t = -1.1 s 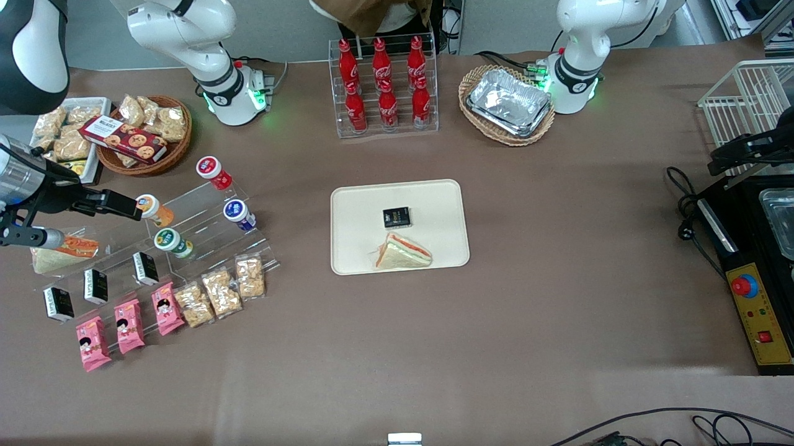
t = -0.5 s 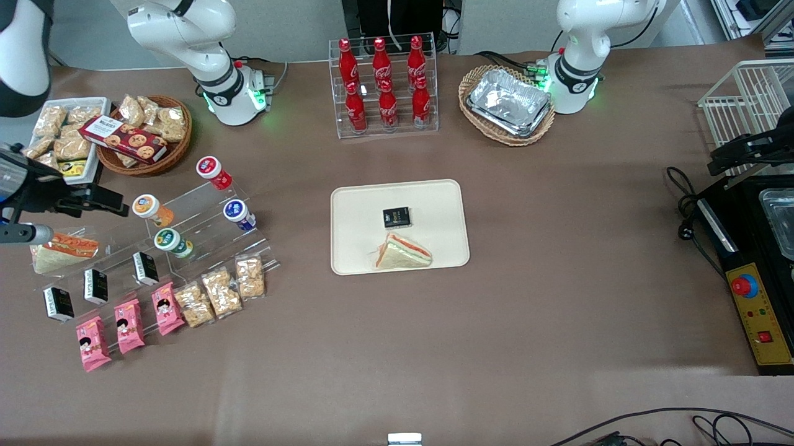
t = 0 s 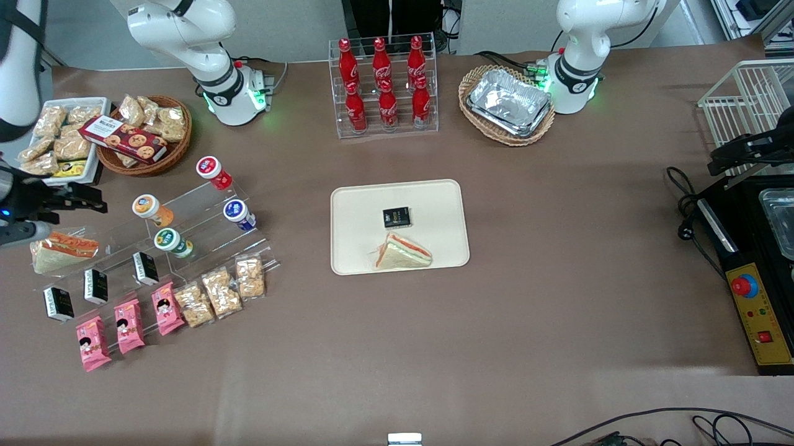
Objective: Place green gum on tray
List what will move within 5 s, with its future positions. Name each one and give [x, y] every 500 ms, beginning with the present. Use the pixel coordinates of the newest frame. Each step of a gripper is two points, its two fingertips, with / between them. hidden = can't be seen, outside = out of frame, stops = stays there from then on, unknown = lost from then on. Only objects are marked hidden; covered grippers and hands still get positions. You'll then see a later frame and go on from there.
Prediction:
green gum bottle: [174, 243] [174, 243] [174, 243] [174, 243] [174, 243] [149, 226] [122, 208] [142, 194] [278, 186] hidden [350, 213]
gripper: [62, 219]/[106, 209] [106, 242]/[144, 229] [134, 246]/[170, 234] [148, 247]/[182, 236] [162, 250]/[182, 242] [143, 250]/[166, 242] [97, 225]/[123, 216] [114, 194]/[142, 187] [264, 181]/[290, 178] [327, 200]/[348, 198] [339, 213]/[359, 213]

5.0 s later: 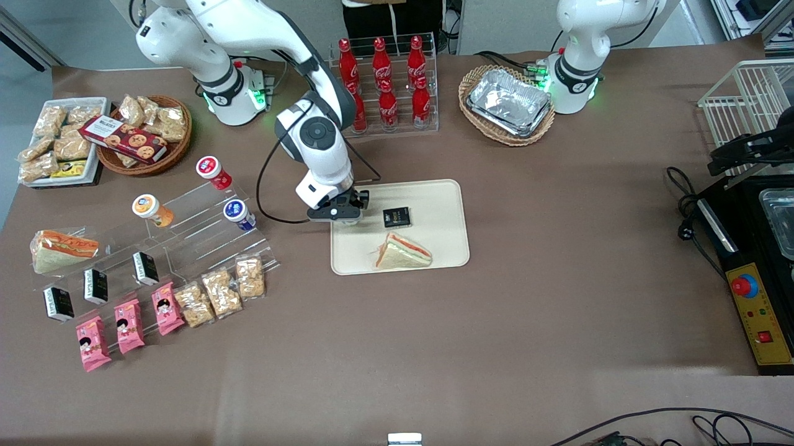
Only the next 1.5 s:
gripper: [339, 213]/[358, 212] [338, 214]/[365, 214] [302, 223]/[336, 224] [230, 218]/[265, 224]

